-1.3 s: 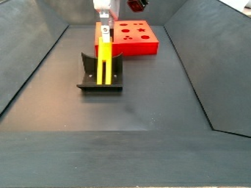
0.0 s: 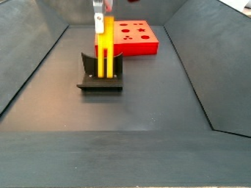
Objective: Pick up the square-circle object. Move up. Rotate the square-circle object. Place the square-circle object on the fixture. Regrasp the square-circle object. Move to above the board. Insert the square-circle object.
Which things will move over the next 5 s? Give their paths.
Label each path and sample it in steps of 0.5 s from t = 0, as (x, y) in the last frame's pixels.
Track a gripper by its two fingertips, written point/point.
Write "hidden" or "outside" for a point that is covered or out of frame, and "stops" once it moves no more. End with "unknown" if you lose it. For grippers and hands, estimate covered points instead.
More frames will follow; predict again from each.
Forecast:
yellow two-pronged square-circle peg: (105, 46) (108, 29) (110, 11) hidden hidden hidden hidden hidden hidden (138, 0) (140, 2)
gripper: (102, 32)/(100, 31) (104, 9)/(102, 5) outside outside outside outside outside outside outside outside outside

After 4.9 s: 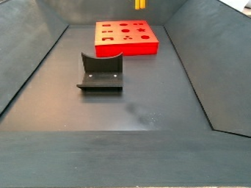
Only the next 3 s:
yellow two-pronged square-circle peg: (140, 2) (142, 4) (137, 6) (136, 7) (139, 8) (140, 9) (140, 13)
gripper: outside outside outside outside outside outside (136, 2)/(138, 5)

